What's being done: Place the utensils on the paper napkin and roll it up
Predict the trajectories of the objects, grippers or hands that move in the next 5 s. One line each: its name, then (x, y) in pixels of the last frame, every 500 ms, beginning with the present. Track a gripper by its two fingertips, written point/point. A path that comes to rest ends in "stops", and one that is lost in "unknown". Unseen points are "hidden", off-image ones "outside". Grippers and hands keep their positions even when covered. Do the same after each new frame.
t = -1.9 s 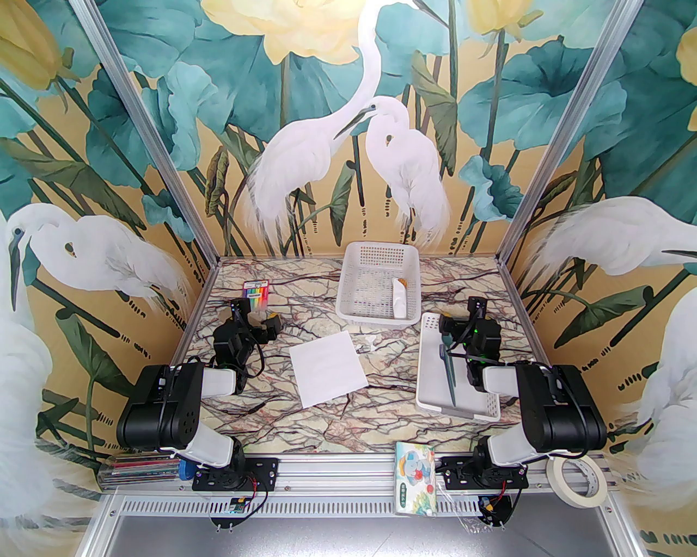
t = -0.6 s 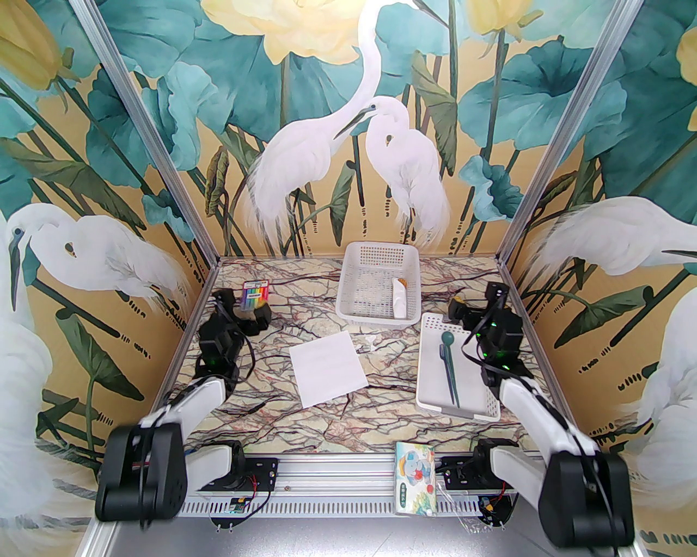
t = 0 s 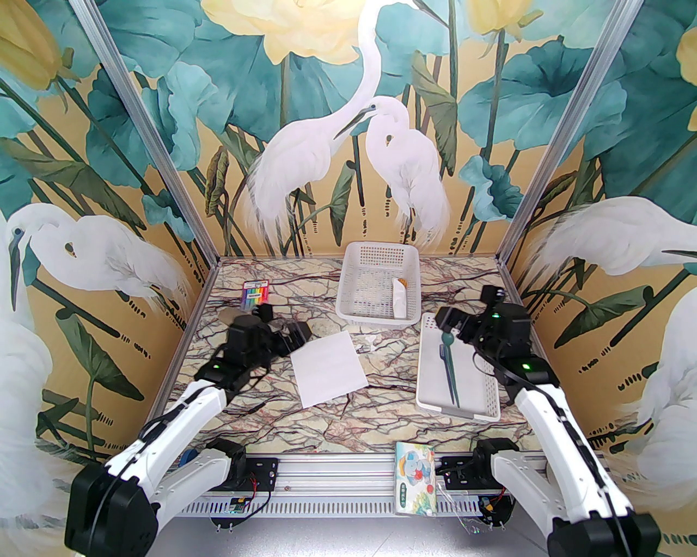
white paper napkin: (327, 369) (327, 369) (329, 370) (339, 375) (343, 376) (355, 378) (354, 378) (354, 379) (353, 379) (340, 382) (340, 382)
left gripper: (262, 318)/(291, 335) (285, 351)/(304, 380) (294, 358)/(305, 384) (308, 363)/(311, 387) (314, 365)/(317, 388) (325, 366)/(328, 389) (323, 366)/(325, 389) (321, 369)/(320, 403) (322, 376)/(320, 407) (311, 375)/(304, 404) (319, 366)/(327, 389)
right gripper: (444, 319)/(488, 301) (426, 336)/(461, 315) (428, 343)/(461, 324) (429, 349)/(460, 332) (430, 352)/(460, 336) (433, 355)/(461, 341) (434, 357)/(461, 344) (435, 359)/(461, 346) stops

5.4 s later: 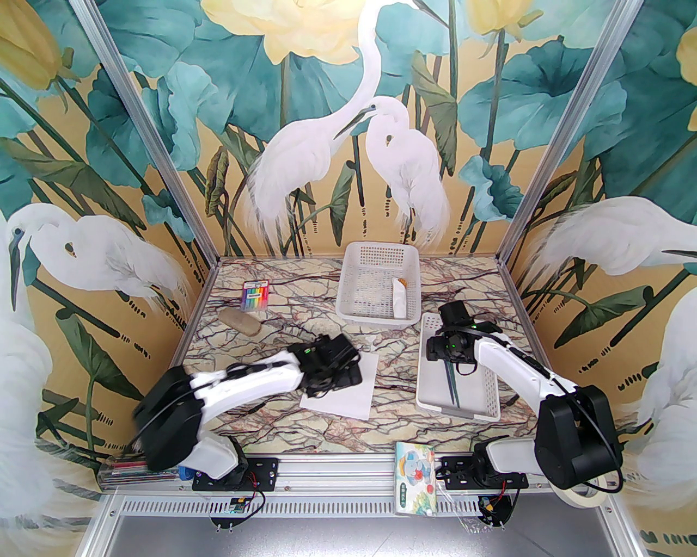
green plastic knife: (452, 376) (452, 376) (452, 376) (452, 376) (452, 376) (452, 376) (451, 376) (449, 373) (449, 361) (406, 354) (362, 366)
left gripper: (325, 358)/(346, 377) (328, 369)/(358, 372) (331, 372)/(363, 372) (337, 369)/(364, 377) (341, 358)/(365, 376) (343, 345)/(364, 370) (342, 344)/(363, 370) (337, 339)/(358, 366) (319, 331)/(344, 359) (294, 328)/(325, 356) (279, 330)/(314, 357)
right gripper: (438, 358)/(461, 351) (439, 357)/(461, 351) (440, 357)/(461, 352) (443, 360)/(459, 356) (445, 362)/(457, 360) (446, 364)/(454, 363) (446, 364)/(452, 363) (446, 361)/(451, 361) (445, 350)/(451, 350) (401, 344)/(407, 344) (358, 356)/(364, 355)

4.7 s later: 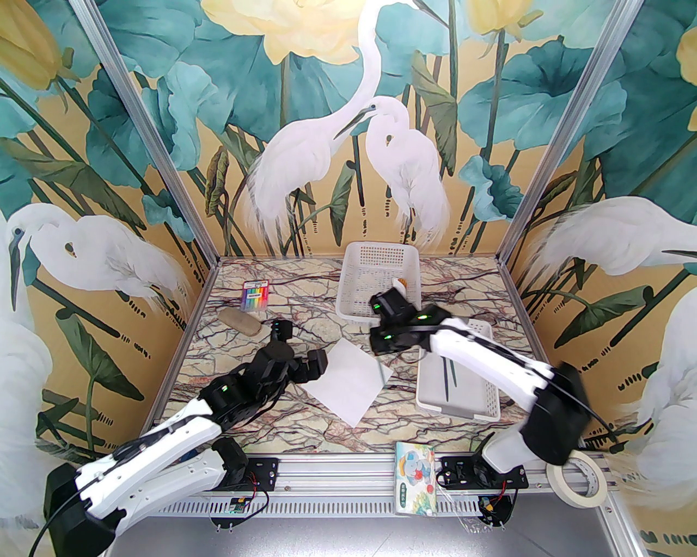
green plastic knife: (377, 354) (353, 374) stops
left gripper: (283, 329)/(317, 357) (277, 332)/(313, 358) (281, 332)/(315, 359) (282, 332)/(316, 359) (282, 332)/(316, 359) (278, 327)/(314, 355) (272, 317)/(315, 340) (290, 313)/(329, 339) (296, 318)/(338, 346) (303, 322)/(341, 354) (308, 325)/(343, 359)
right gripper: (372, 345)/(378, 344) (348, 363)/(354, 362) (345, 366)/(351, 364) (343, 366)/(348, 364) (343, 365)/(352, 363) (352, 348)/(365, 345) (430, 345)/(443, 343) (452, 357)/(464, 356) (448, 361)/(460, 360) (450, 359)/(457, 358) (453, 359)/(458, 359)

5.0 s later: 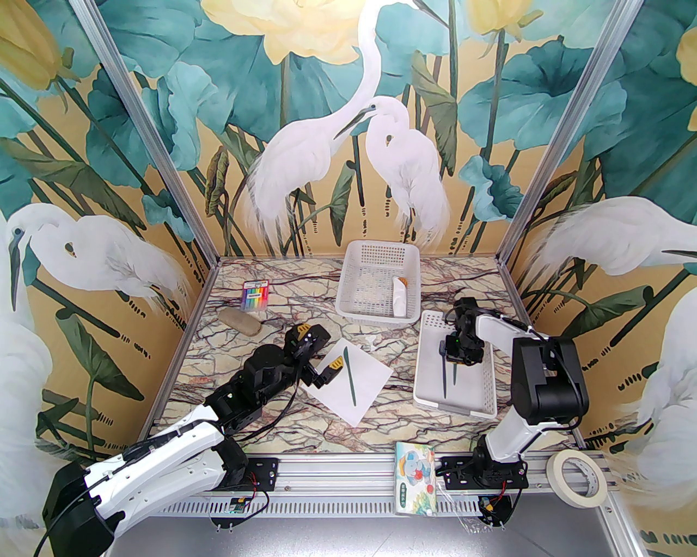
green plastic spoon: (455, 354) (456, 352) (448, 342) (411, 340) (382, 352) (360, 363) (356, 366) stops
left gripper: (308, 325)/(343, 359) (314, 328)/(347, 363) (316, 331)/(347, 366) (319, 334)/(343, 373) (319, 335)/(341, 375) (319, 336)/(340, 377) stops
right gripper: (453, 359)/(458, 359) (454, 357)/(460, 357) (447, 350)/(452, 350) (410, 349)/(416, 349) (381, 360)/(386, 359) (359, 369)/(364, 368) (355, 371)/(360, 370) (352, 372)/(358, 371) (351, 372)/(358, 371) (349, 371)/(360, 369) (375, 360)/(388, 357)

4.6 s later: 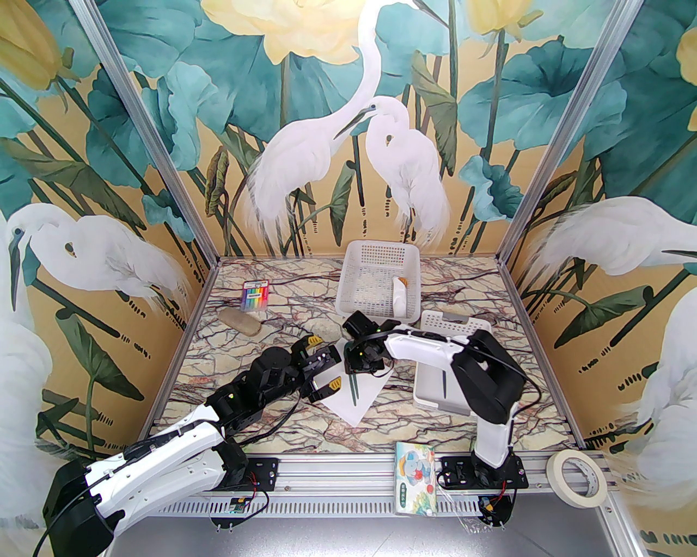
blue-gray plastic fork: (443, 367) (443, 367) (443, 367) (443, 367) (443, 367) (443, 367) (445, 367) (449, 367) (447, 355) (446, 343) (425, 339)
right gripper: (348, 371)/(360, 369) (381, 357)/(395, 355) (414, 343)/(430, 340) (440, 358)/(456, 356) (439, 361)/(455, 360) (439, 363)/(454, 363) (443, 364)/(451, 364) (446, 364)/(452, 364) (445, 354)/(451, 354) (444, 343)/(449, 343) (423, 340)/(429, 340)

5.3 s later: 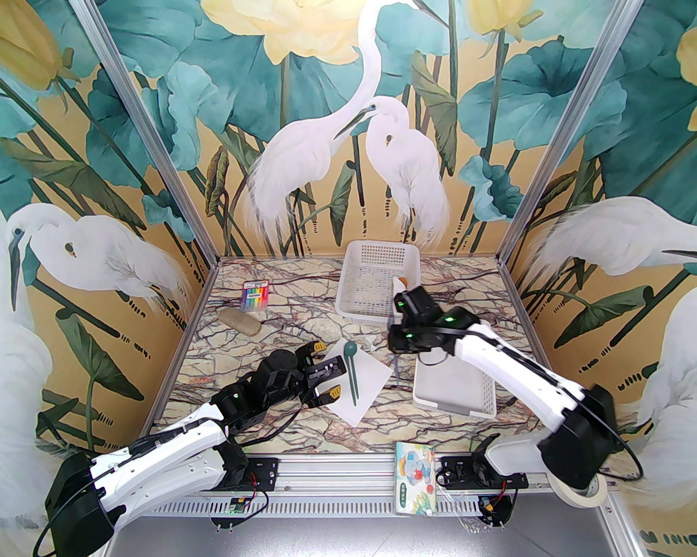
blue-gray plastic fork: (395, 344) (363, 359) (352, 366) (347, 370) stops
left gripper: (326, 345)/(341, 389) (326, 347)/(340, 392) (325, 348)/(338, 394) (325, 348)/(338, 394) (325, 348)/(338, 394) (325, 348)/(338, 394) (325, 348)/(338, 394) (325, 350)/(338, 396) (329, 360)/(339, 405) (334, 370)/(340, 415) (344, 389)/(344, 428)
right gripper: (393, 346)/(399, 345) (360, 358)/(366, 357) (350, 366)/(355, 364) (344, 368)/(350, 367) (342, 368)/(347, 367) (342, 367)/(349, 365) (341, 365)/(351, 364) (348, 362)/(361, 358) (384, 349)/(408, 336) (420, 337)/(456, 313) (430, 337)/(468, 312)

